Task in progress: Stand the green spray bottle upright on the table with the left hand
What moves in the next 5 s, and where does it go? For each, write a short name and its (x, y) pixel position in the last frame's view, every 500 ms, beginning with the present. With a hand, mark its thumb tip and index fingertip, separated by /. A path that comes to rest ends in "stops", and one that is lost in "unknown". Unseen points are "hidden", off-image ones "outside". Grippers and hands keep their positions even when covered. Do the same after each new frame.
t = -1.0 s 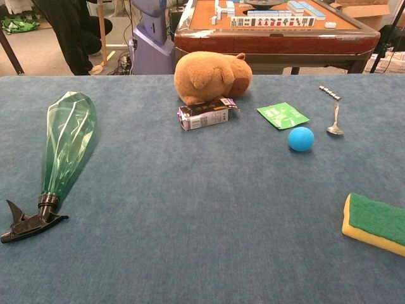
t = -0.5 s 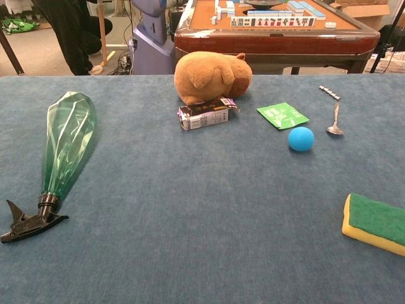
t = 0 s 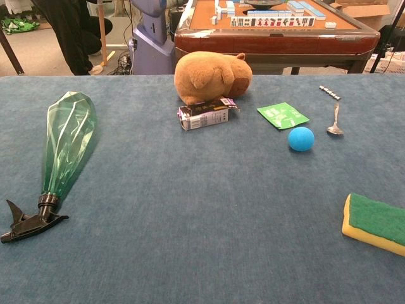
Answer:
green spray bottle: (60, 160) (60, 160) (60, 160) (69, 160) (85, 153) (93, 142) (94, 140) (94, 140) (94, 140) (90, 137) (101, 129)
left robot hand: outside (0, 174)/(8, 144) (1, 196)/(25, 167) (41, 198)/(55, 188) (92, 181)/(105, 187) (120, 150)/(131, 162) (97, 146)/(130, 114) (98, 155)/(136, 117) (105, 159)/(139, 131) (101, 155)/(125, 134) (111, 141)/(129, 118)

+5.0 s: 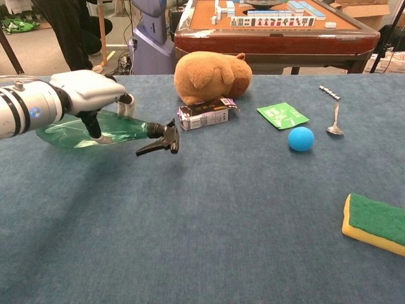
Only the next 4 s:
green spray bottle: (101, 129) (122, 87) (123, 82) (119, 79) (114, 81) (100, 85) (105, 84) stops
left robot hand: (111, 141)/(129, 118) (130, 79)/(134, 51) (125, 71)/(124, 46) (118, 72)/(115, 39) (112, 80)/(108, 39) (106, 85)/(104, 40) (106, 84)/(104, 40) (81, 89)/(80, 40) (51, 91)/(56, 40)

